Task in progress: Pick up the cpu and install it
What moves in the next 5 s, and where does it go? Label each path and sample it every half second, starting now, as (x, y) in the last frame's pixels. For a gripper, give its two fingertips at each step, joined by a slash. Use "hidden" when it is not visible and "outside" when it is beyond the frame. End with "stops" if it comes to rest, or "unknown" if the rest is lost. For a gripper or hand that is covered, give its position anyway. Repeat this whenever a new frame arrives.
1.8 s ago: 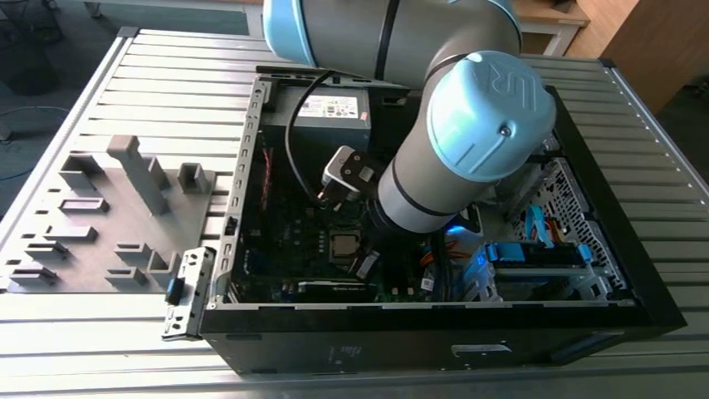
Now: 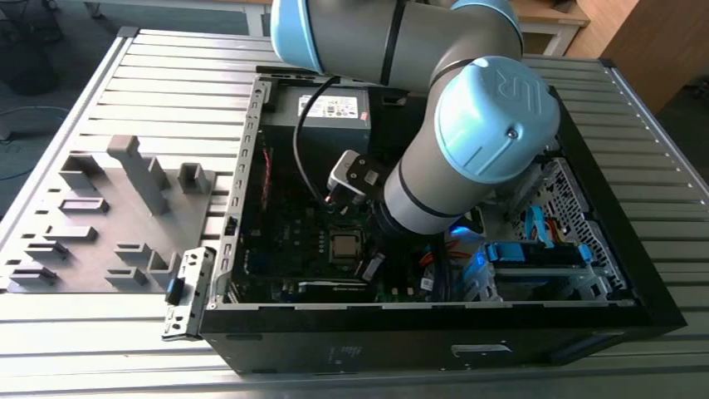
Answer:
gripper: (367, 261)/(366, 262) (367, 261)/(366, 262) (367, 260)/(366, 261) (367, 261)/(366, 262) (367, 258)/(366, 259) (368, 255)/(367, 256) (370, 248)/(369, 250) (372, 240)/(371, 241) (373, 235)/(372, 236) (372, 231)/(372, 232) (372, 222)/(371, 223)

